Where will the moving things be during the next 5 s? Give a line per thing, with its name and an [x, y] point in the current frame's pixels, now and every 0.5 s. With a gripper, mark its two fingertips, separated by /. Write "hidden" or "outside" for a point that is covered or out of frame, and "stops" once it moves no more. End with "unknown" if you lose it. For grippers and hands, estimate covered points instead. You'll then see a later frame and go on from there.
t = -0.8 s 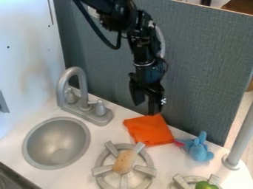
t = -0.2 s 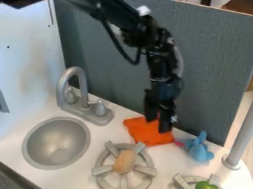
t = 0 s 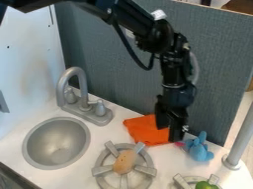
green toy bell pepper: [207, 187] [207, 187] [207, 187] [207, 187] [207, 187] [206, 188] [205, 188] [203, 188] [194, 183] [171, 173] [157, 182]
black robot gripper: [162, 128]/[175, 141] [180, 139]/[192, 158] [194, 154]/[206, 173] [204, 174]/[216, 186] [202, 178]/[215, 188] [203, 182]/[212, 188] [204, 185]/[209, 188] [204, 186]/[208, 188] [194, 179]/[198, 181] [169, 162]/[173, 168] [156, 172]/[161, 179]

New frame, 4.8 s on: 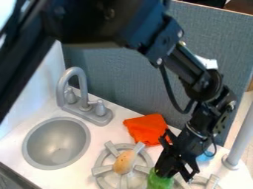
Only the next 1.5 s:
green toy bell pepper: [161, 181] [152, 184] [144, 187] [140, 188]
black robot gripper: [159, 171]/[164, 177] [150, 174]/[157, 182] [141, 177]/[151, 187] [156, 154]/[169, 172]

